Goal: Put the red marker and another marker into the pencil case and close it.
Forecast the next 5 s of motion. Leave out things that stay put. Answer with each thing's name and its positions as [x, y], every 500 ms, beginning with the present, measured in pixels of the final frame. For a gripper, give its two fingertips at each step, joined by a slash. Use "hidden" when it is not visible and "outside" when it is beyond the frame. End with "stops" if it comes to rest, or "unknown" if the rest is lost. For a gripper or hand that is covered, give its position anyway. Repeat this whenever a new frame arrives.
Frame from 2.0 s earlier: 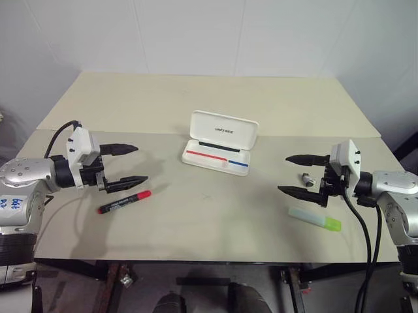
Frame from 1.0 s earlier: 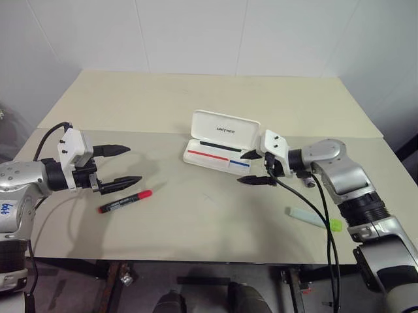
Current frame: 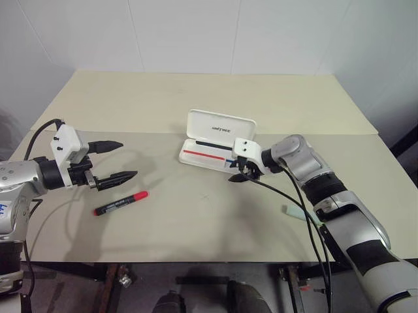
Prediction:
white pencil case: [219, 143] [213, 142] [209, 142] [226, 161] [233, 179] [231, 176] [234, 177] stops
left gripper: [123, 145]/[138, 172] [125, 146]/[139, 173] [125, 144]/[140, 171] [125, 147]/[140, 174] [131, 147]/[145, 175] [131, 150]/[145, 177] [129, 155]/[142, 183] [111, 165]/[125, 192] [99, 184]/[111, 209] [108, 186]/[118, 209] [119, 186]/[128, 208]
right gripper: [230, 166]/[228, 180] [228, 166]/[227, 175] [228, 166]/[227, 172] [251, 186]/[250, 193] [257, 205]/[256, 212] [251, 200]/[252, 212] [250, 191]/[254, 214] [272, 160]/[275, 193] [272, 162]/[274, 196] [264, 165]/[265, 198] [260, 163]/[260, 198]

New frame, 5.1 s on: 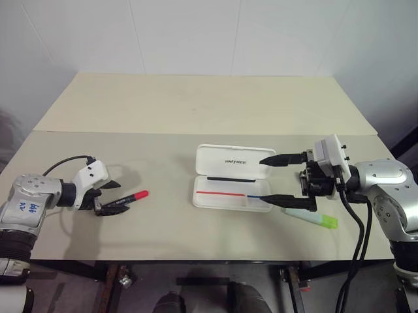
black marker with red cap: [121, 203] [122, 199] [133, 187] [161, 179] [196, 177] [223, 179] [230, 186] stops
left gripper: [121, 186]/[130, 208] [128, 193]/[130, 199] [138, 182]/[140, 190] [165, 175]/[167, 183] [200, 172]/[201, 181] [226, 174]/[227, 183] [233, 181]/[234, 191] [243, 171]/[242, 198] [221, 168]/[219, 198] [192, 165]/[188, 197] [163, 161]/[158, 196]
right gripper: [259, 162]/[259, 198] [259, 162]/[259, 198] [263, 160]/[261, 193] [269, 160]/[266, 193] [277, 164]/[272, 195] [281, 166]/[274, 197] [278, 166]/[270, 197] [276, 162]/[268, 194] [286, 174]/[281, 203] [300, 188]/[297, 215] [314, 202]/[314, 226]

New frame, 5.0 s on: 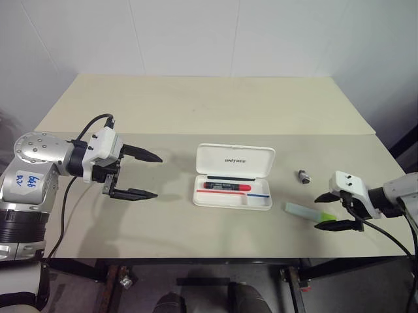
highlighter with green cap: [312, 217] [310, 211] [300, 199] [246, 194] [223, 199] stops
left gripper: [163, 161]/[158, 196] [162, 161]/[157, 196] [161, 163]/[155, 198] [157, 171]/[153, 206] [156, 175]/[153, 209] [156, 175]/[154, 210] [158, 174]/[156, 209] [163, 172]/[161, 207] [177, 159]/[174, 194] [190, 152]/[187, 186] [191, 157]/[187, 192]
right gripper: [314, 202]/[314, 226] [315, 207]/[314, 219] [305, 194]/[304, 207] [251, 189]/[252, 202] [229, 194]/[228, 207] [223, 191]/[222, 205] [225, 187]/[225, 203] [238, 182]/[237, 203] [279, 173]/[270, 189] [295, 177]/[290, 180] [296, 175]/[292, 178]

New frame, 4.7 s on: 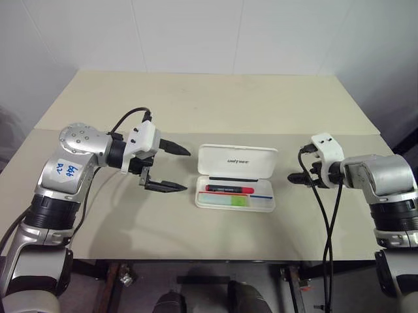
small gray pencil sharpener: [305, 178] [305, 178] [306, 177] [314, 172] [294, 176] [268, 197] [263, 201] [261, 201] [263, 204] stops
left gripper: [191, 155]/[187, 188] [190, 159]/[187, 194] [189, 161]/[187, 196] [189, 160]/[187, 195] [184, 163]/[182, 197] [177, 167]/[176, 201] [176, 168]/[176, 202] [176, 168]/[176, 202] [176, 168]/[176, 202] [162, 162]/[164, 194] [148, 160]/[152, 190]
right gripper: [292, 175]/[287, 178] [298, 175]/[295, 178] [302, 174]/[300, 178] [310, 169]/[310, 173] [292, 173]/[290, 179] [267, 193]/[266, 202] [261, 196]/[261, 205] [257, 189]/[260, 207] [255, 168]/[256, 193] [271, 159]/[269, 188] [285, 158]/[283, 189]

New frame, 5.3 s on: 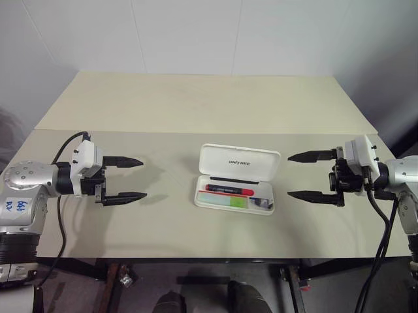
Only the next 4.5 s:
white pencil case: [238, 179] [238, 179] [238, 179] [238, 179] [241, 180] [243, 180] [244, 182] [242, 190] [241, 193] [240, 196]
left gripper: [144, 164]/[147, 194] [150, 158]/[152, 174] [163, 152]/[162, 155] [186, 137]/[186, 140] [189, 136]/[189, 139] [193, 135]/[193, 137] [207, 141]/[207, 143] [218, 156]/[218, 158] [225, 176]/[224, 179] [230, 192]/[229, 195]
right gripper: [287, 159]/[287, 193] [283, 164]/[283, 198] [282, 163]/[278, 195] [277, 162]/[272, 193] [280, 162]/[274, 193] [282, 162]/[275, 193] [283, 161]/[275, 192] [283, 158]/[274, 188] [279, 152]/[269, 182] [276, 147]/[265, 177]

